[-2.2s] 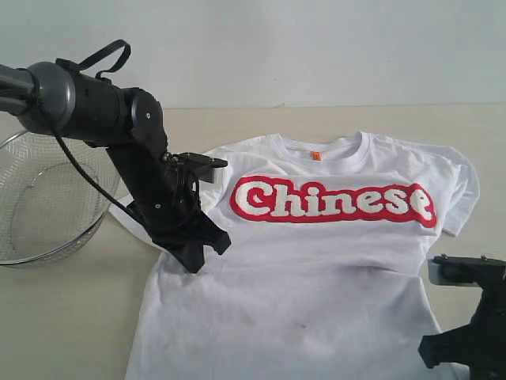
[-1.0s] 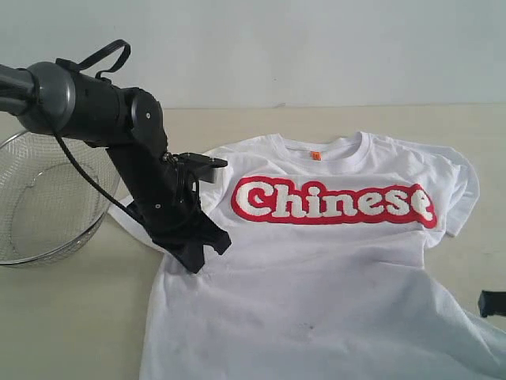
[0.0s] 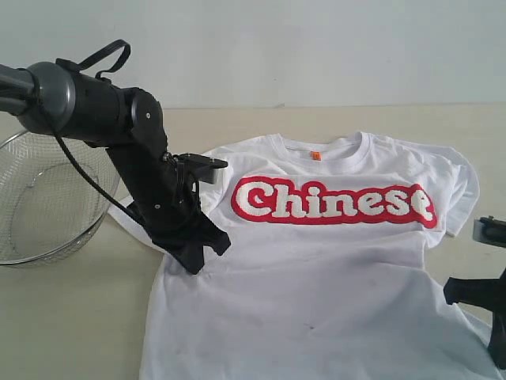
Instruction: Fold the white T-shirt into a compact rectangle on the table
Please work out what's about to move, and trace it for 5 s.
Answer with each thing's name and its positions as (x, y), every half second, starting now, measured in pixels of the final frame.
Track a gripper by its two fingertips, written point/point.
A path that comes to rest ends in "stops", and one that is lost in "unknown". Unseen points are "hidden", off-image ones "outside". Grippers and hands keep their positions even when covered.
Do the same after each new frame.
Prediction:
robot's left gripper: (198, 271)/(201, 272) (198, 271)/(201, 272) (198, 271)/(200, 273) (197, 273)/(200, 274) (197, 273)/(199, 274) (197, 273)/(199, 274) (197, 273)/(199, 274) (197, 273)/(199, 274) (195, 277)/(198, 279) stops
robot's right gripper: (500, 365)/(500, 365) outside outside (469, 215)/(469, 215) (460, 189)/(460, 189) (461, 204)/(461, 204) (468, 208)/(468, 208) (487, 193)/(487, 193) (500, 184)/(500, 184) (480, 163)/(480, 163) (473, 199)/(473, 199)

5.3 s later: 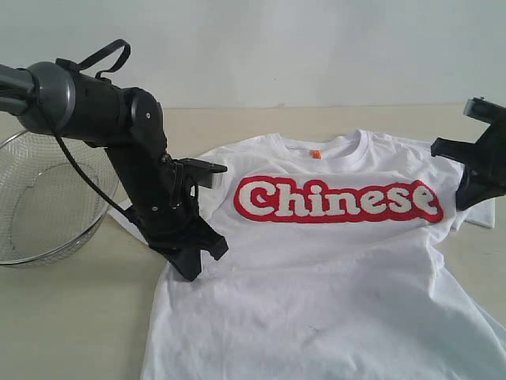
robot's left gripper: (195, 278)/(197, 279) (195, 277)/(198, 278) (195, 277)/(198, 278) (195, 278)/(197, 279) (195, 278)/(197, 279) (194, 280)/(196, 281) (221, 191)/(224, 192) (219, 172)/(221, 172) (206, 189)/(208, 190) (183, 183)/(185, 183) (161, 167)/(163, 167)
robot's right gripper: (455, 205)/(455, 205) (447, 207)/(447, 207) (483, 210)/(483, 210) (487, 201)/(487, 201) (487, 185)/(487, 185) (478, 145)/(478, 145) (369, 133)/(369, 133) (378, 188)/(378, 188) (357, 176)/(357, 176) stops

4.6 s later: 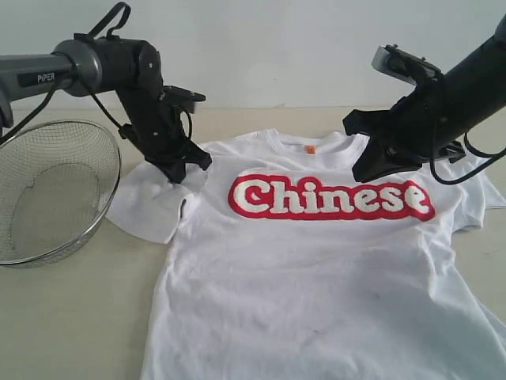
white T-shirt: (316, 260) (314, 259) (314, 259) (314, 259) (309, 258) stops
robot's left gripper: (177, 181)/(179, 182) (157, 159)/(159, 160) (233, 154)/(235, 155) (279, 195)/(281, 196) (261, 206)/(263, 207) (252, 202)/(254, 202) stops
robot's right gripper: (355, 176)/(355, 176) (354, 177)/(354, 177) (457, 169)/(457, 169) (463, 205)/(463, 205) (451, 203)/(451, 203) (454, 186)/(454, 186) (473, 184)/(473, 184) (461, 197)/(461, 197) (470, 203)/(470, 203) (503, 198)/(503, 198) outside

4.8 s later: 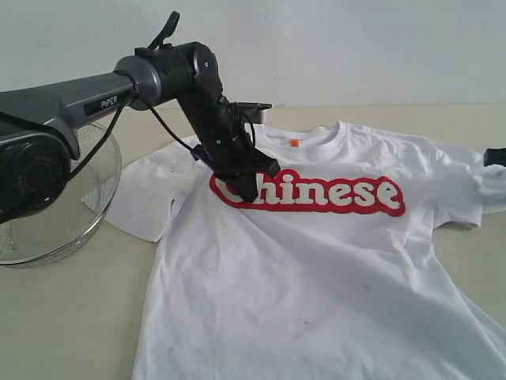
robot's left gripper: (252, 201)/(254, 202) (252, 201)/(254, 202) (257, 200)/(259, 201) (263, 202)/(265, 202) (264, 198)/(266, 198) (292, 125)/(294, 125) (276, 215)/(278, 216) (214, 375)/(217, 377) outside outside outside
robot's right gripper: outside outside (497, 198)/(497, 198) outside (502, 172)/(502, 172) (441, 136)/(441, 136) (376, 130)/(376, 130) (379, 194)/(379, 194) (462, 270)/(462, 270) (472, 302)/(472, 302) (470, 301)/(470, 301)

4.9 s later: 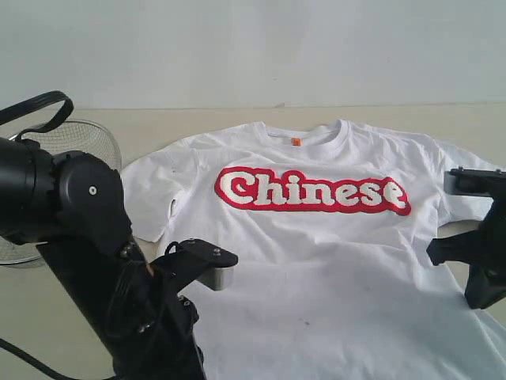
robot's right gripper: (471, 304)/(471, 304) (467, 318)/(467, 318) (471, 321)/(471, 321) (502, 323)/(502, 323) outside outside (398, 218)/(398, 218) (330, 252)/(330, 252) (327, 243)/(327, 243) stops

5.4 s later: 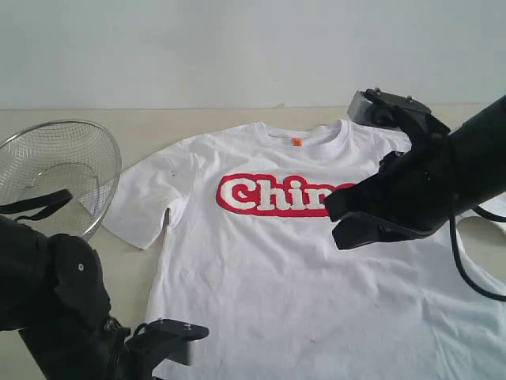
robot's right gripper: (336, 241)/(336, 241) (348, 213)/(349, 213) (410, 200)/(438, 224) (471, 179)/(477, 212) (494, 206)/(502, 236) (478, 218)/(484, 248) (482, 206)/(488, 235) (499, 197)/(504, 225) outside (504, 200)/(504, 200) (498, 188)/(498, 188)

